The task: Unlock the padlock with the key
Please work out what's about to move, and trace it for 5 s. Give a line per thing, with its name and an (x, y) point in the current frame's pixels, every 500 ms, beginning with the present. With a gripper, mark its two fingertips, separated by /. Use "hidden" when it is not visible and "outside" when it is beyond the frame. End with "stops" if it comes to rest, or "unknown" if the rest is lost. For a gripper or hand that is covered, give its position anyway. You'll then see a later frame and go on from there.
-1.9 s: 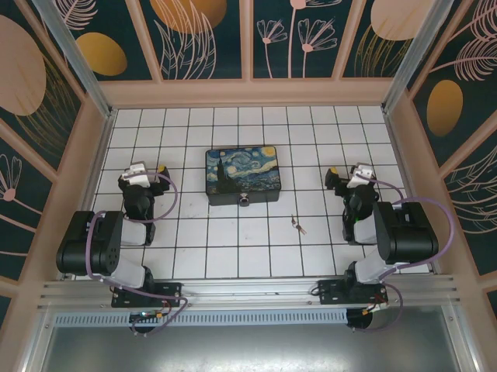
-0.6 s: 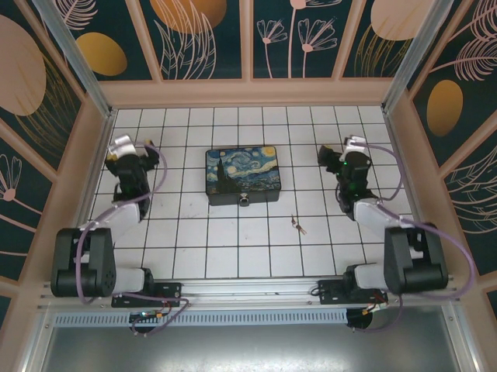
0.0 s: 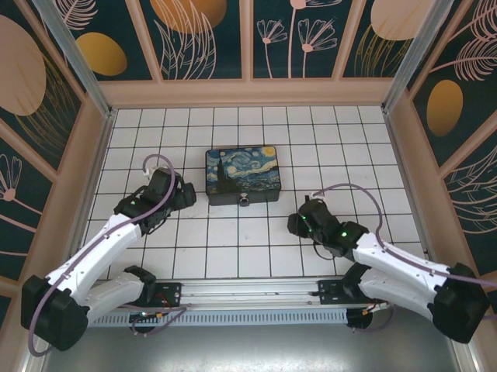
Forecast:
silver keys on a ring: hidden hidden hidden hidden (298, 225) (298, 225) (298, 225) (289, 222) (268, 216) (250, 212) (247, 212)
robot's left gripper: (159, 198)/(187, 191) (173, 205)/(202, 201) (173, 205)/(202, 202) (173, 205)/(202, 202) (174, 204)/(203, 200) (174, 204)/(203, 200) (174, 203)/(203, 201) (181, 202)/(208, 202) (225, 191)/(233, 199) (238, 198)/(242, 203) (244, 200)/(245, 202)
robot's right gripper: (293, 220)/(306, 221) (287, 219)/(296, 219) (288, 221)/(296, 221) (291, 223)/(297, 222) (287, 217)/(294, 216) (290, 220)/(296, 219) (292, 221)/(296, 220) (293, 220)/(293, 220) (255, 206)/(256, 206) (249, 209)/(249, 209) (245, 211)/(245, 211)

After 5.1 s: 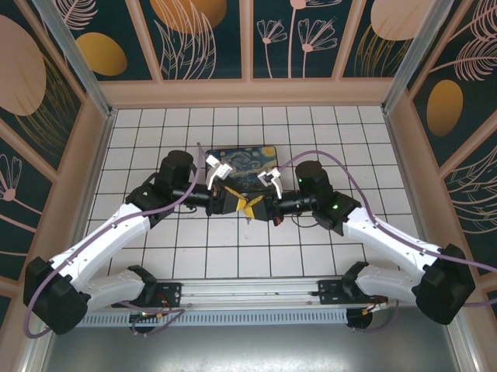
silver keys on a ring: (247, 212) (247, 212) (246, 205) (246, 203) (246, 205) (242, 191) stops
robot's left gripper: (244, 200)/(246, 203) (243, 203)/(243, 204) (242, 199)/(242, 199) (241, 197)/(241, 197) (241, 192)/(241, 192) (235, 182)/(235, 182) stops
robot's right gripper: (245, 211)/(245, 211) (245, 210)/(245, 210) (250, 213)/(252, 208) (252, 204)/(253, 197) (249, 201)/(250, 196) (253, 192)/(253, 190) (249, 185)/(248, 183) (247, 186)/(246, 184) (244, 188)/(243, 187) stops

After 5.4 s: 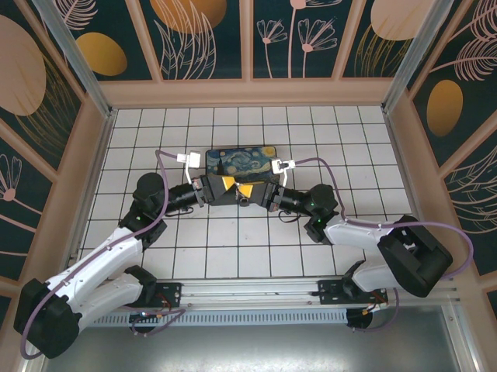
black box with Starry Night lid: (243, 175) (243, 175) (243, 175) (243, 175) (243, 175) (243, 175) (244, 174) (247, 177) (254, 184) stops
small dark padlock: (244, 201) hidden hidden hidden hidden hidden hidden hidden hidden (255, 176) (255, 176)
silver keys on a ring: (240, 189) (262, 181) (285, 173) (293, 169) (291, 168) (290, 167) (289, 167) (294, 165) (297, 158) (297, 161) (287, 175)
robot's left gripper: (233, 179)/(233, 179) (220, 175)/(234, 176) (224, 216)/(246, 219) (233, 212)/(252, 212) (236, 205)/(250, 205) (240, 203)/(251, 203) (241, 203)/(250, 203) (242, 195)/(251, 195) (247, 182)/(258, 182) (245, 171)/(265, 171) (209, 136)/(229, 135)
robot's right gripper: (241, 188)/(241, 187) (249, 186)/(249, 186) (293, 170)/(293, 170) (295, 166)/(296, 166) (294, 168)/(294, 168) (292, 168)/(292, 168) (292, 168)/(292, 168) (295, 165)/(295, 165) (300, 156)/(300, 156) (303, 160)/(303, 160) (283, 180)/(283, 180)

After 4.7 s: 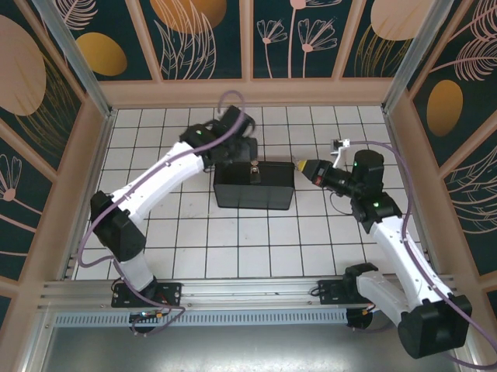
black box with Starry Night lid: (254, 185) (254, 185) (254, 192) (254, 196) stops
small dark padlock: (255, 176) (255, 176) (258, 183) (260, 187) stops
silver keys on a ring: (296, 164) (279, 184) (274, 193) (273, 200) (272, 202) (272, 202) (272, 202) (272, 202) (271, 201) (269, 200) (268, 199)
robot's left gripper: (229, 151)/(250, 150) (230, 150)/(247, 150) (233, 166)/(246, 166) (236, 181)/(249, 179) (238, 170)/(255, 172) (237, 173)/(254, 174) (236, 174)/(254, 175) (237, 174)/(254, 175) (237, 175)/(254, 176) (240, 177)/(256, 178) (240, 181)/(256, 182)
robot's right gripper: (300, 165)/(300, 165) (282, 185)/(282, 185) (276, 192)/(276, 192) (276, 199)/(276, 199) (277, 204)/(278, 204) (275, 199)/(275, 199) (276, 203)/(276, 203) (275, 201)/(275, 201) stops

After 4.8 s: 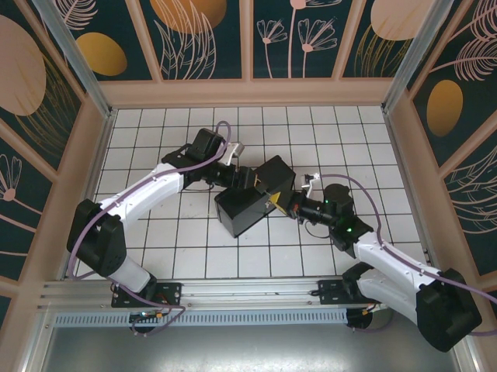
robot's left gripper: (239, 180)/(255, 181) (241, 181)/(256, 182) (241, 180)/(255, 181) (237, 170)/(254, 171) (227, 164)/(245, 165) (225, 162)/(242, 163) (227, 161)/(244, 162) (227, 161)/(244, 163) (228, 162)/(245, 164) stops
robot's right gripper: (272, 198)/(272, 198) (270, 196)/(270, 196) (266, 193)/(266, 193) (271, 188)/(274, 193) (280, 181)/(286, 181) (276, 194)/(283, 186) (267, 196)/(274, 185) (267, 193)/(272, 184) (268, 193)/(272, 185) (268, 189)/(270, 186) (266, 190)/(267, 188)

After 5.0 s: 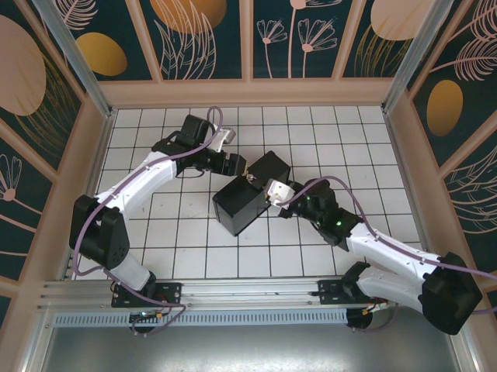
silver keys on a ring: (265, 191) (262, 192) (259, 192) (262, 188) (266, 187) (269, 188) (269, 188) (269, 188) (269, 184) stops
robot's left gripper: (231, 165)/(246, 168) (231, 170)/(246, 173) (233, 171)/(246, 174) (237, 174)/(249, 178) (235, 171)/(248, 175) (232, 167)/(245, 170) (232, 166)/(245, 169) (233, 164)/(246, 167) (234, 164)/(247, 167) (233, 165)/(246, 169) (236, 157)/(248, 161)
robot's right gripper: (266, 190)/(267, 188) (264, 189)/(264, 189) (264, 189)/(264, 189) (266, 190)/(266, 190) (264, 190)/(270, 190) (277, 189)/(285, 184) (274, 192)/(281, 183) (271, 188)/(275, 181) (268, 184)/(270, 180) (271, 183)/(274, 177) (280, 183)/(282, 176)

